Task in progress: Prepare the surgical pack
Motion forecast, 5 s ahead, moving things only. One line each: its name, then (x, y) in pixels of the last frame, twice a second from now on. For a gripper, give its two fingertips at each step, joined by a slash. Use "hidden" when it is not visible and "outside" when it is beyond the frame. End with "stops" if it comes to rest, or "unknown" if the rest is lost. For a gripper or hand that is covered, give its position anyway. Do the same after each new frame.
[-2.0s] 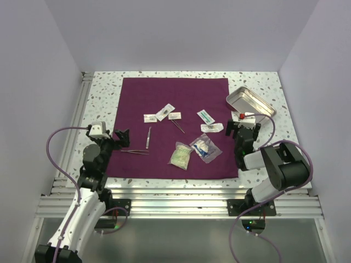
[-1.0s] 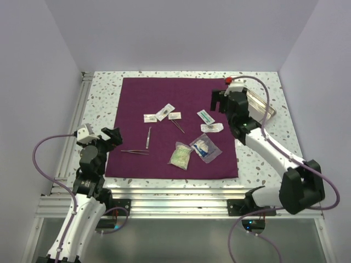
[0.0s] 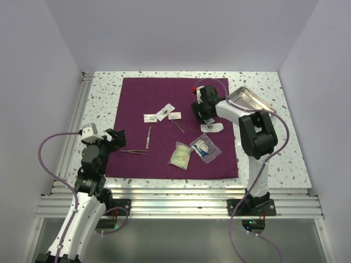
white packet with green print: (206, 117) (206, 116) (216, 108) hidden hidden hidden hidden (239, 100) stops
robot's right gripper: (199, 120)/(210, 115) (205, 118)/(207, 117) (215, 108)/(216, 108) (244, 98)/(245, 99) (240, 96)/(249, 101) (227, 98)/(239, 101) (225, 117)/(230, 120) (213, 119)/(222, 129) (210, 122)/(218, 132) (213, 127)/(217, 134) (217, 127)/(218, 129)

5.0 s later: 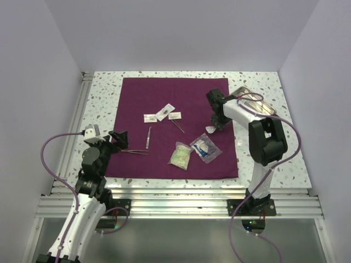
wide white sealed pouch: (215, 127) (228, 110) (242, 100) (240, 100) hidden (240, 100) stops
robot's right gripper: (218, 126)/(219, 127) (237, 102)/(238, 104) (241, 93)/(243, 95) (238, 92)/(248, 100) (202, 116)/(215, 116) (182, 120)/(193, 116) (171, 111)/(180, 113) (167, 112)/(175, 118) (167, 109)/(174, 115) (171, 110)/(177, 116) (174, 110)/(177, 114)

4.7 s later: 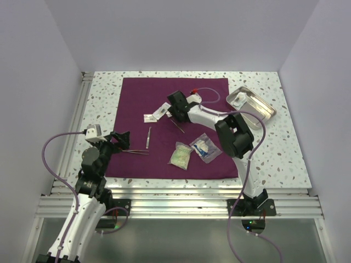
small white packet: (172, 113) (173, 113) (186, 109) (226, 102) (246, 101) (245, 107) (246, 110) hidden hidden (246, 110) (246, 110)
robot's right gripper: (172, 110)/(178, 116) (176, 112)/(176, 112) (191, 105)/(191, 105) (235, 94)/(235, 94) (244, 97)/(244, 97) (245, 95)/(251, 102) (246, 84)/(257, 97) (227, 95)/(238, 108) (195, 101)/(206, 112) (169, 105)/(179, 113) (165, 107)/(172, 112)

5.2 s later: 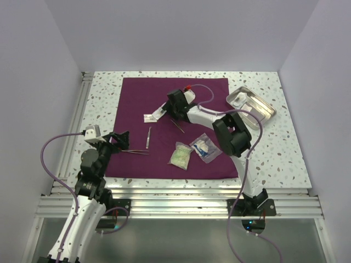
long white blade packet: (161, 111) (160, 111) (174, 109) (224, 91) (244, 98) (240, 103) (242, 103) (242, 103) hidden (242, 103) (242, 103)
robot's right gripper: (164, 107)/(171, 113) (164, 108)/(167, 110) (174, 107)/(174, 107) (233, 87)/(233, 87) (250, 96)/(250, 96) (246, 101)/(249, 105) (249, 98)/(254, 105) (247, 101)/(254, 110) (217, 99)/(227, 106) (168, 105)/(178, 107) (151, 111)/(163, 105)

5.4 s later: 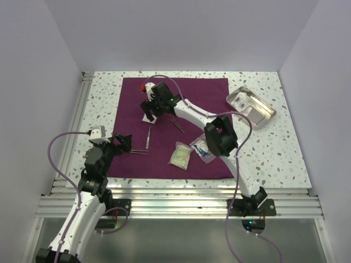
small white packet: (150, 118) (150, 118) (150, 118) (149, 118) (148, 118) hidden hidden (249, 104) (253, 109) hidden (256, 113)
robot's right gripper: (148, 117)/(159, 109) (147, 117)/(157, 106) (149, 120)/(158, 109) (148, 123)/(156, 113) (148, 123)/(152, 116) (152, 116)/(156, 111) (201, 88)/(208, 88) (250, 97)/(255, 100) (246, 97)/(257, 106) (238, 99)/(251, 107) (208, 134)/(222, 135)

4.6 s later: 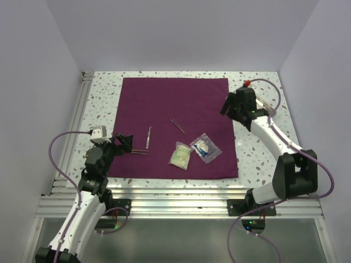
clear bag with blue and white contents: (206, 148) (206, 148) (206, 148) (208, 145) (217, 134) (229, 121) (248, 106) (252, 110) stops
robot's right gripper: (224, 110)/(237, 116) (206, 140)/(220, 140) (202, 151)/(216, 148) (202, 155)/(211, 152) (207, 151)/(207, 151) (229, 124)/(229, 124) (249, 104)/(249, 104) (248, 102)/(258, 110) (223, 111)/(235, 116) (189, 145)/(200, 145) (183, 153)/(191, 153)

